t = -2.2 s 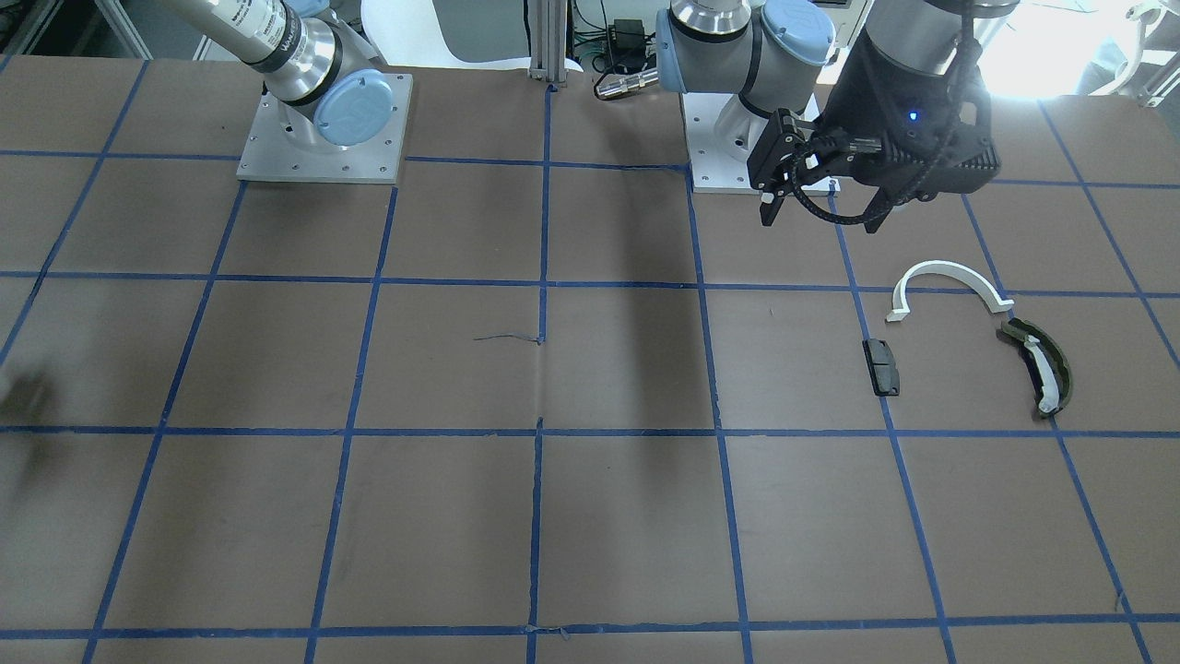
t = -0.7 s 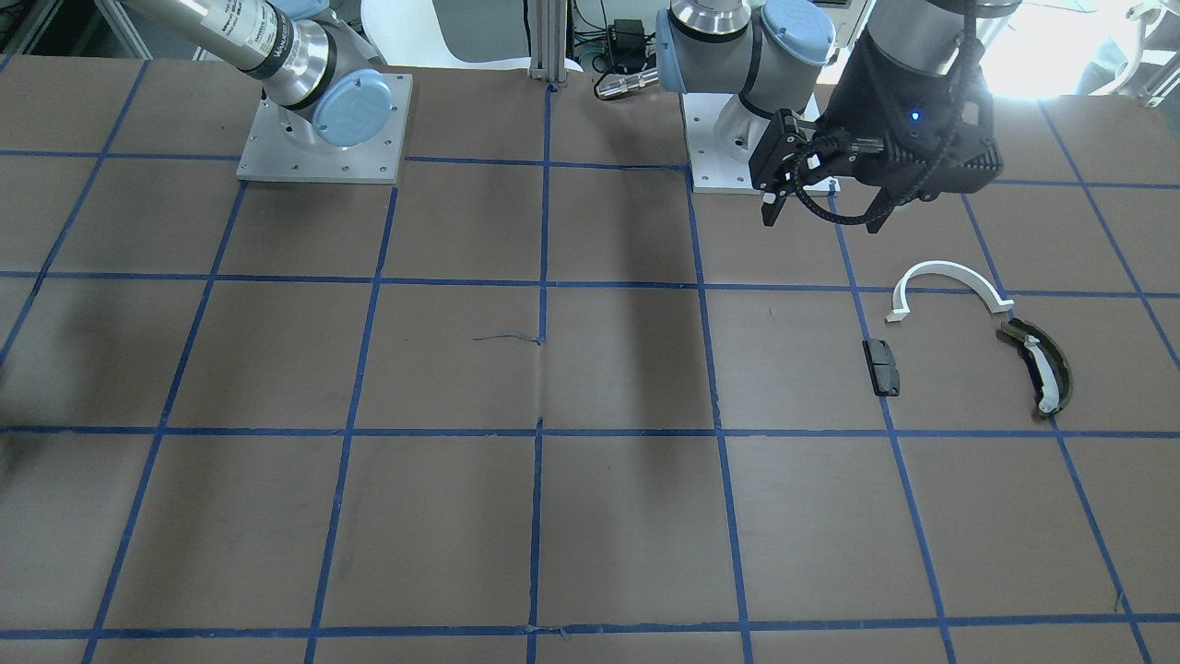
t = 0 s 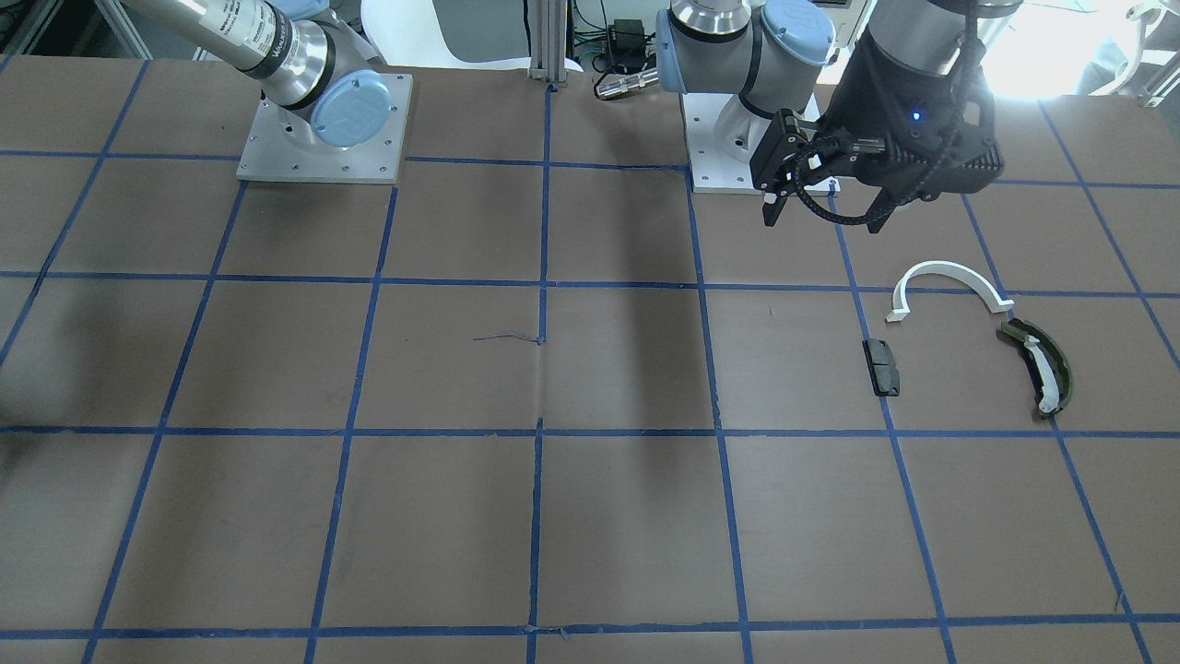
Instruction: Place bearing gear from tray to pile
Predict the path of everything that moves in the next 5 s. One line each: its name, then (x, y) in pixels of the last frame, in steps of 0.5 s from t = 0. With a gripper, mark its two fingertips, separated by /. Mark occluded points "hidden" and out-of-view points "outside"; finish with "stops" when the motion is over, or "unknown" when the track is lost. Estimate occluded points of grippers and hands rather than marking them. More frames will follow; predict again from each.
robot's left gripper: (864, 227)/(770, 221) (864, 228)/(769, 221) (864, 227)/(769, 221) (864, 228)/(769, 221) (863, 227)/(768, 221) (863, 227)/(768, 221) (861, 229)/(766, 222) (817, 262)/(730, 265) (656, 339)/(578, 340) (571, 377)/(503, 378) (551, 401)/(490, 401)
robot's right gripper: outside outside (43, 409)/(19, 422) (367, 420)/(347, 429) (531, 407)/(513, 412) (545, 394)/(506, 406) (467, 414)/(391, 439) (204, 413)/(113, 439) outside outside outside

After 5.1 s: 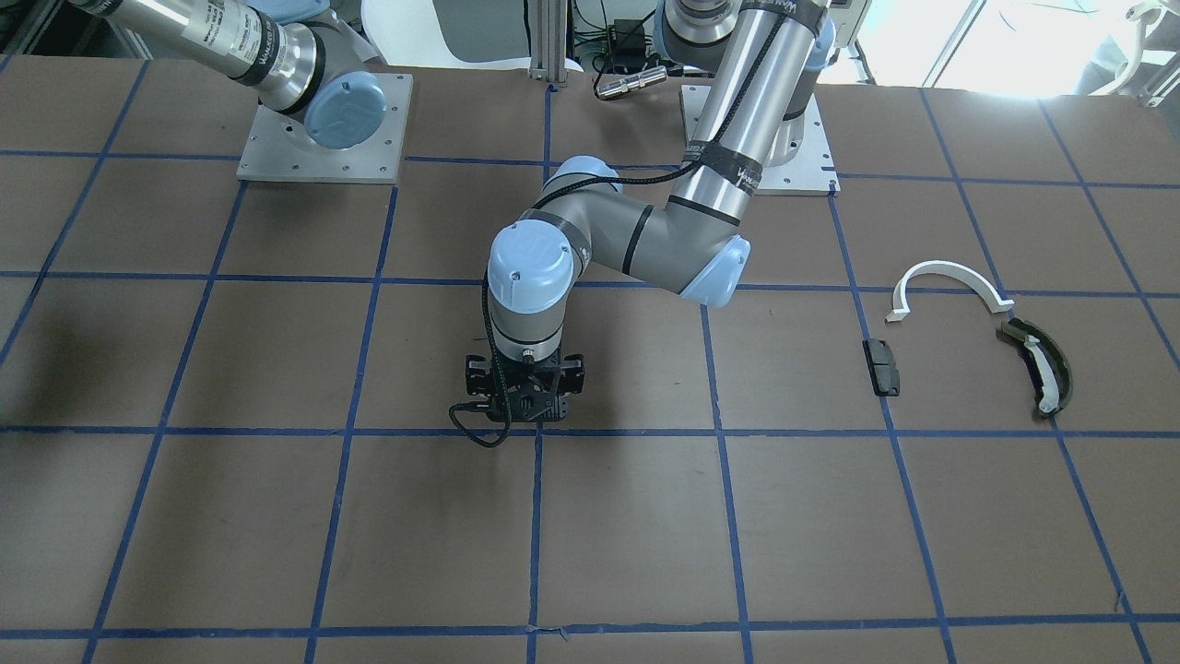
robot's left gripper: (553, 402)/(493, 403) (560, 412)/(511, 414) (541, 413)/(519, 414) (615, 410)/(592, 410) (834, 386)/(810, 385) (980, 360)/(958, 356) (971, 366)/(952, 362) (966, 376)/(946, 372) (973, 391)/(920, 381) (823, 394)/(766, 388) (664, 387)/(605, 389)
robot's right gripper: outside outside outside outside outside (278, 440)/(258, 449) (529, 414)/(511, 417) (550, 418)/(528, 420) (536, 400)/(462, 408) (396, 303)/(301, 307) (305, 219)/(202, 216)

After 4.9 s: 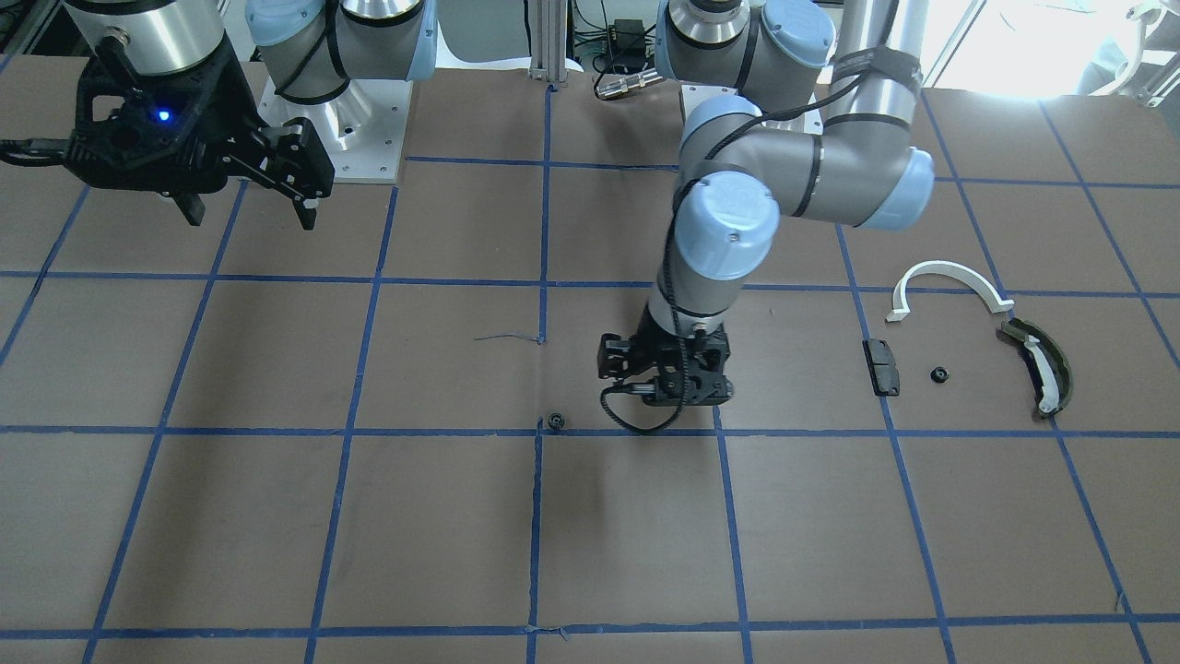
small black bearing gear: (555, 422) hidden hidden hidden hidden hidden hidden hidden hidden hidden (951, 365)
robot's left gripper: (687, 388)/(628, 389) (606, 409)/(549, 411) (589, 430)/(535, 433) (577, 428)/(537, 430) (573, 424)/(556, 425) (728, 423)/(709, 421) (913, 404)/(896, 402) (1021, 374)/(1006, 372) (984, 363)/(970, 361) (972, 364)/(959, 361) (961, 371)/(947, 367)

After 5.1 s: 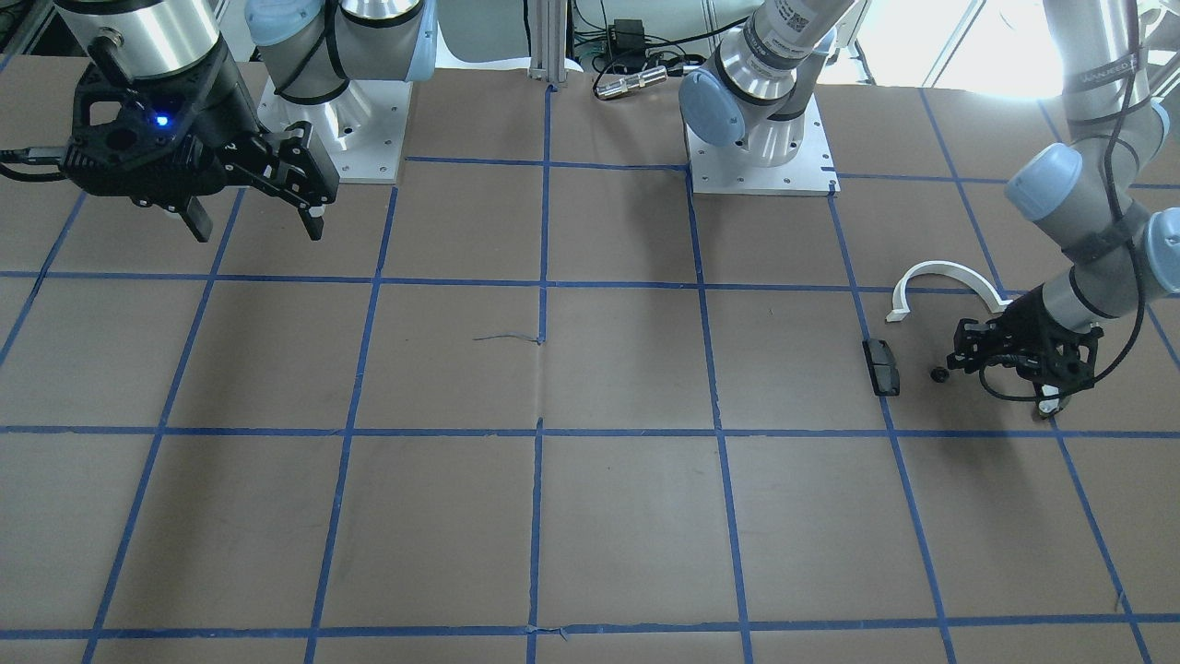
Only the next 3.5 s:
robot's left gripper: (961, 371)/(947, 367) (983, 375)/(942, 365) (940, 381)/(887, 370) (867, 342)/(791, 337) (788, 277)/(697, 274) (832, 241)/(741, 244) (835, 232)/(746, 236) (846, 238)/(756, 238)

